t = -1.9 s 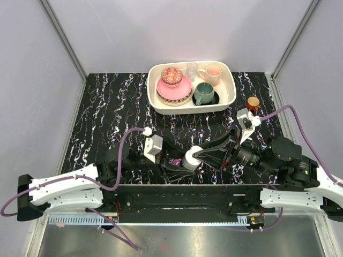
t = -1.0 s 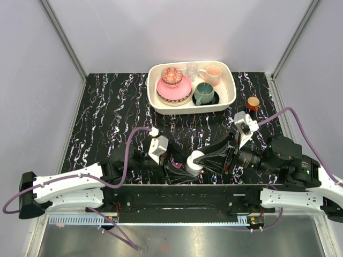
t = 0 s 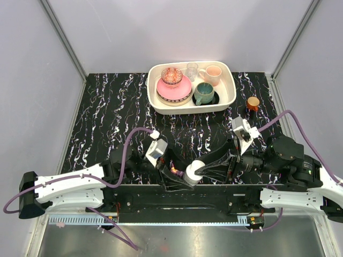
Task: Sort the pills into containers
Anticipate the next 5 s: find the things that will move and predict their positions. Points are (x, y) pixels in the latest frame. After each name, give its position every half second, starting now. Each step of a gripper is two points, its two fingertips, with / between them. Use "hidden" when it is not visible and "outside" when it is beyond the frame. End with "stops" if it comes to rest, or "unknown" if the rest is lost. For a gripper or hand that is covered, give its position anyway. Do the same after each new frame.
white pill bottle: (193, 173) (191, 173) (188, 167) (186, 161) (183, 149) (180, 138) (177, 133) (176, 132) (177, 131) (177, 127) (175, 123)
left gripper: (193, 188)/(191, 169) (192, 188)/(189, 168) (191, 182)/(187, 163) (190, 176)/(185, 158) (189, 162)/(181, 147) (187, 148)/(177, 136) (186, 142)/(175, 131) (185, 141)/(175, 130) (185, 140)/(175, 129) (184, 138)/(174, 126) (183, 134)/(172, 124)
right gripper: (195, 172)/(197, 160) (192, 172)/(195, 159) (188, 166)/(193, 154) (184, 159)/(191, 148) (180, 145)/(190, 137) (178, 132)/(188, 125) (176, 126)/(187, 119) (176, 124)/(187, 117) (175, 124)/(186, 116) (176, 127)/(185, 115) (179, 131)/(192, 118)

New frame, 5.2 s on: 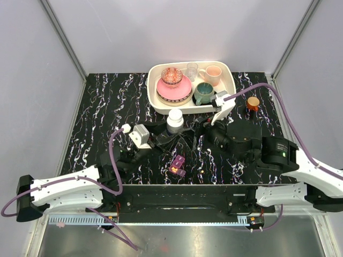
white pill bottle: (175, 123) (174, 125) (180, 145) (183, 156) (183, 158) (183, 159) (183, 159) (182, 159) (180, 156) (179, 149) (178, 138)
left gripper: (182, 133)/(171, 124) (182, 137)/(171, 127) (186, 159)/(177, 142) (187, 170)/(181, 152) (187, 172)/(181, 154) (187, 173)/(181, 155) (187, 173)/(181, 155) (186, 173)/(180, 154) (185, 170)/(178, 152) (184, 163)/(176, 147) (185, 151)/(175, 137)
right gripper: (180, 132)/(196, 119) (196, 142)/(208, 128) (201, 157)/(208, 135) (190, 168)/(194, 143) (183, 166)/(187, 143) (182, 163)/(186, 141) (181, 161)/(184, 144) (180, 161)/(183, 146) (177, 157)/(181, 143) (174, 149)/(181, 137) (172, 134)/(181, 125)

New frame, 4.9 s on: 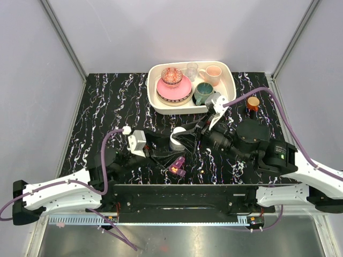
white pill bottle: (178, 139) (177, 130) (176, 126) (172, 121) (171, 128) (182, 154) (184, 158) stops
left gripper: (185, 152)/(175, 139) (184, 141)/(174, 129) (184, 137)/(173, 126) (180, 132)/(169, 123) (180, 139)/(168, 129) (187, 168)/(180, 150) (188, 172)/(181, 154) stops
right gripper: (172, 135)/(181, 126) (172, 124)/(184, 117) (172, 119)/(183, 113) (174, 129)/(189, 115) (194, 140)/(206, 124) (191, 154)/(199, 134) (184, 161)/(189, 143) (180, 165)/(183, 149) (181, 165)/(184, 148) (182, 166)/(185, 147) (182, 162)/(185, 146)

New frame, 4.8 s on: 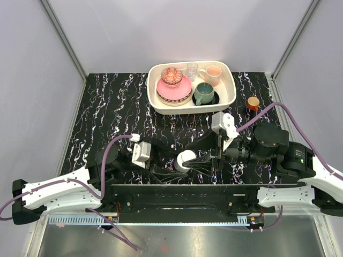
white pill bottle: (184, 161) (184, 155) (176, 133) (178, 133) (182, 145) (186, 156) (186, 157) (186, 158) (186, 158) (180, 141) (175, 133)
left gripper: (188, 175)/(182, 156) (189, 169)/(181, 151) (184, 144)/(174, 132) (185, 144)/(175, 132) (189, 157)/(180, 142) (191, 169)/(183, 152) (192, 171)/(184, 153) (192, 171)/(184, 153) (193, 171)/(185, 154) (187, 152)/(177, 139) (183, 144)/(173, 132)
right gripper: (182, 164)/(185, 147) (181, 157)/(185, 142) (170, 129)/(182, 121) (176, 135)/(187, 123) (182, 148)/(190, 133) (184, 158)/(190, 142) (183, 160)/(189, 146) (183, 163)/(189, 145) (184, 160)/(190, 146) (176, 139)/(185, 129) (180, 129)/(193, 119)

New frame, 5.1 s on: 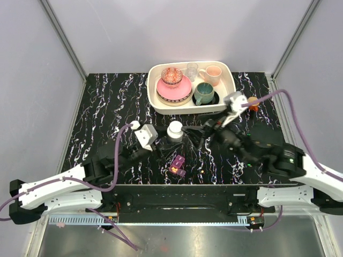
white pill bottle: (175, 133) (180, 147) (184, 160) (184, 161) (183, 156) (179, 138) (178, 134) (178, 133) (178, 134) hidden hidden
left gripper: (183, 143)/(172, 131) (186, 159)/(177, 144) (189, 174)/(183, 157) (189, 174)/(183, 157) (189, 169)/(181, 153) (186, 150)/(176, 136) (185, 145)/(175, 132) (184, 144)/(175, 132) (185, 146)/(176, 134) (176, 155)/(164, 142) (172, 158)/(160, 146)
right gripper: (182, 128)/(197, 117) (184, 147)/(194, 131) (185, 166)/(191, 144) (183, 165)/(189, 146) (181, 158)/(187, 145) (175, 136)/(185, 128) (174, 132)/(185, 124) (175, 132)/(185, 123) (177, 133)/(184, 125) (193, 132)/(203, 128) (198, 132)/(210, 130)

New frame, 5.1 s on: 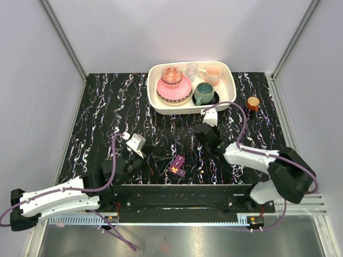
left gripper: (172, 158)/(160, 147) (173, 161)/(161, 150) (173, 161)/(161, 150) (170, 159)/(160, 151) (168, 158)/(159, 151) (167, 158)/(159, 152) (168, 159)/(160, 153) (167, 159)/(159, 152) (165, 158)/(157, 152) (163, 159)/(155, 152) (161, 159)/(153, 153)
right gripper: (198, 132)/(210, 131) (195, 129)/(213, 129) (191, 125)/(217, 125) (191, 127)/(211, 127) (190, 145)/(199, 146) (188, 161)/(193, 162) (186, 165)/(190, 166) (183, 163)/(186, 163) (180, 161)/(184, 162) stops

